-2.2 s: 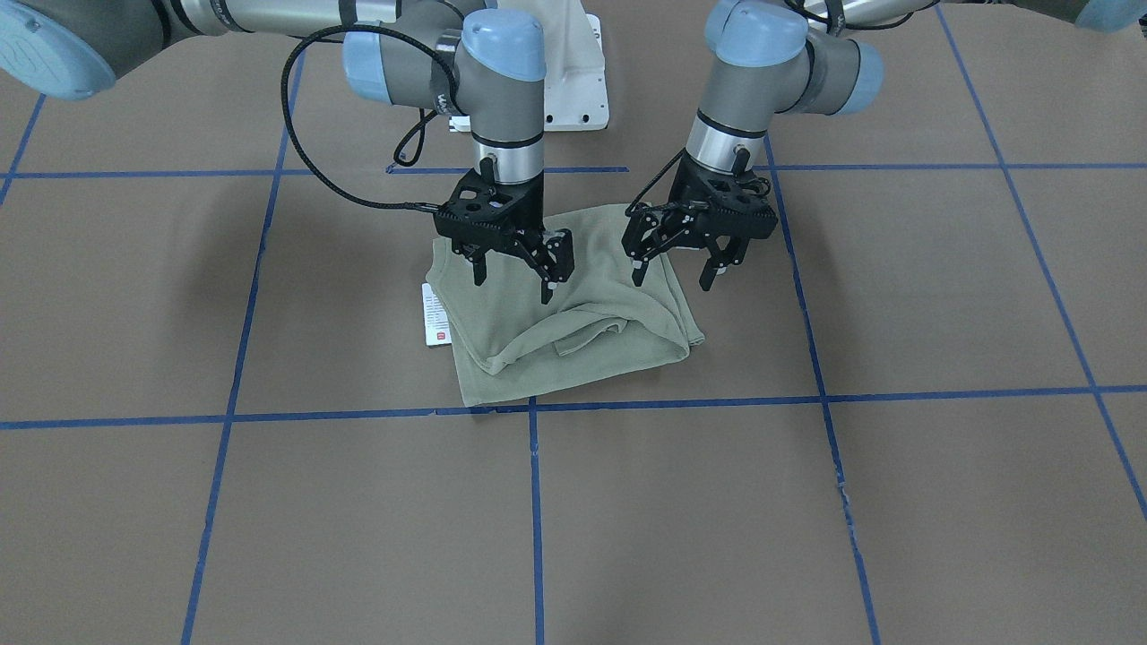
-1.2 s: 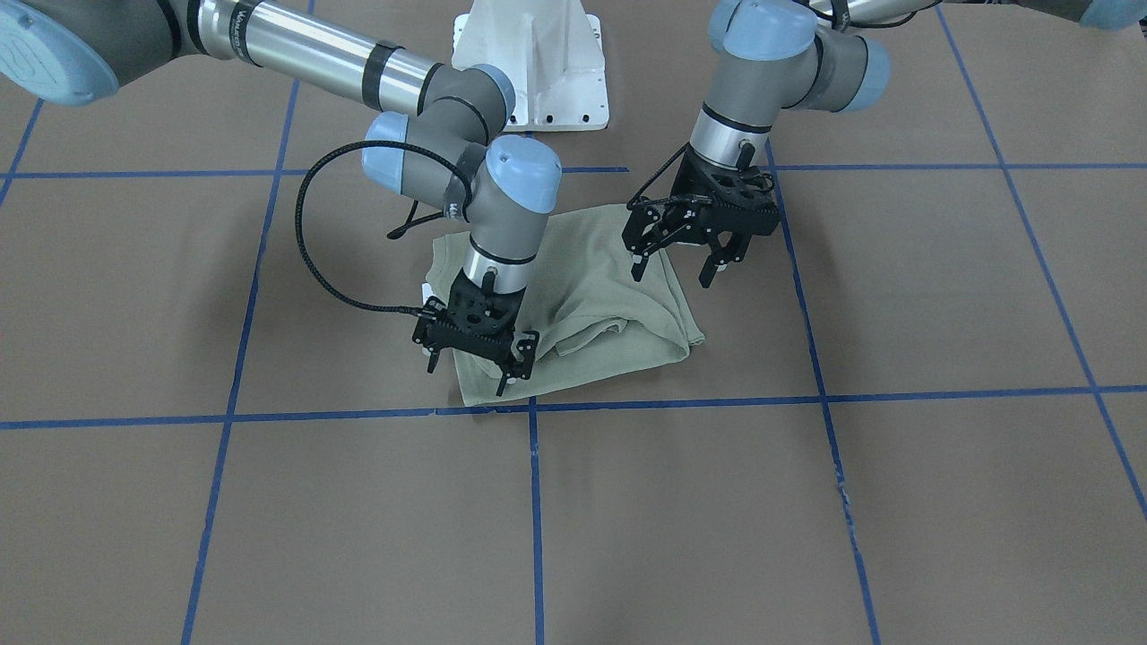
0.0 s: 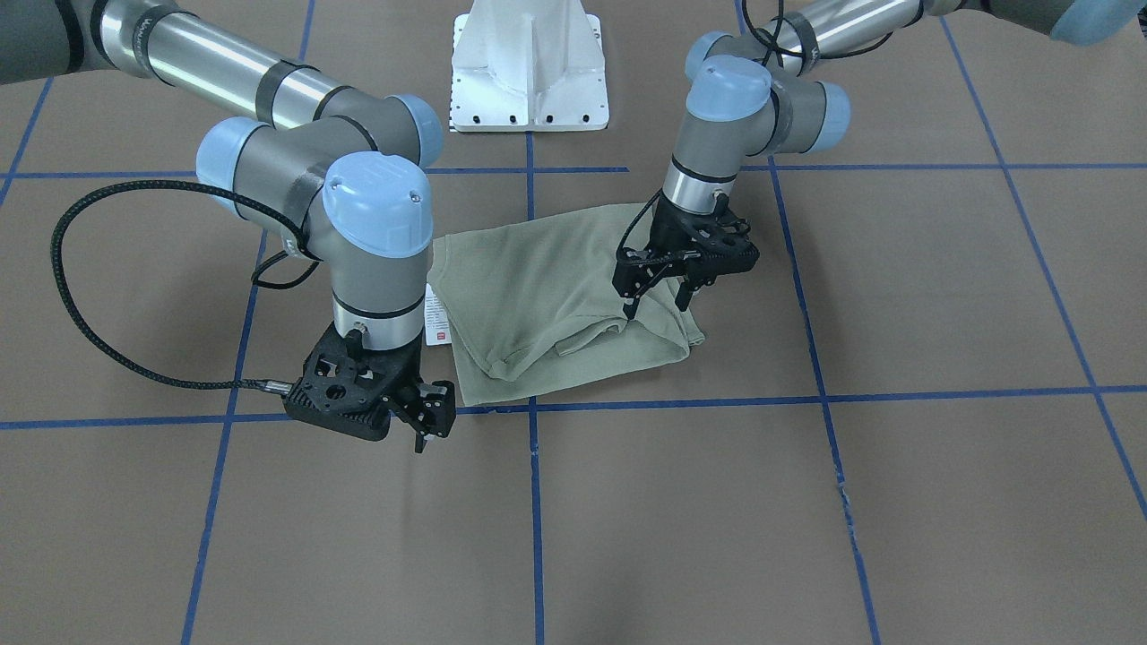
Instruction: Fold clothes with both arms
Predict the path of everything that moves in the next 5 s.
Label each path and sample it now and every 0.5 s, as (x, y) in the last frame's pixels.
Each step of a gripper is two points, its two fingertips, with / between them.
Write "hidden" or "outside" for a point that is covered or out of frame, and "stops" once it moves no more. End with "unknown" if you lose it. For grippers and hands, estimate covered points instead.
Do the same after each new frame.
olive green shirt with white tag: (561, 305) (569, 309) (578, 314) (584, 317) (584, 317) (584, 317) (584, 317) (584, 317) (579, 323) (572, 331) (566, 337)
robot's left gripper: (684, 308)/(631, 315) (658, 318)/(626, 323) (658, 334)/(657, 335) (691, 355)/(677, 358) (739, 334)/(682, 330) (810, 319)/(749, 301) (820, 316)/(760, 296) (823, 314)/(762, 295) stops
robot's right gripper: (419, 445)/(343, 424) (420, 443)/(345, 422) (421, 442)/(346, 421) (427, 439)/(353, 417) (502, 412)/(440, 383) (551, 386)/(509, 357) (550, 390)/(517, 369) (540, 400)/(513, 382) (519, 401)/(518, 401) (483, 420)/(482, 420) (457, 451)/(429, 440)

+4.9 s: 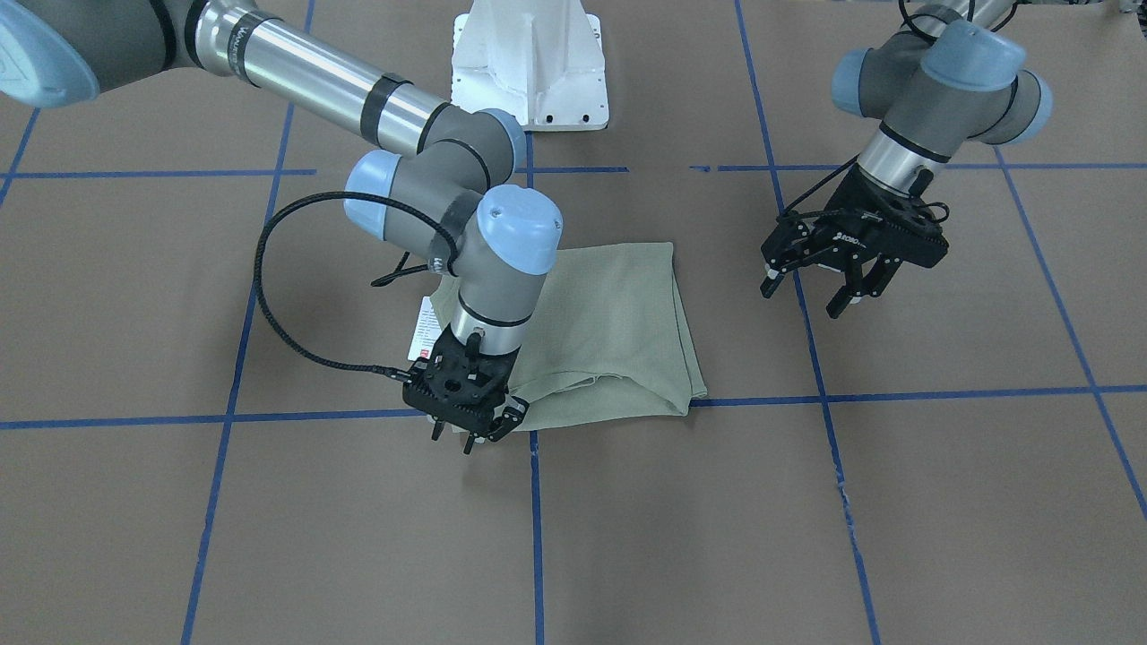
robot's left gripper: (825, 315)/(764, 296) (952, 333)/(877, 313) outside/(1145, 284) outside outside stops
robot's right gripper: (464, 446)/(441, 436) (276, 437)/(184, 430) outside outside outside outside outside outside outside outside outside

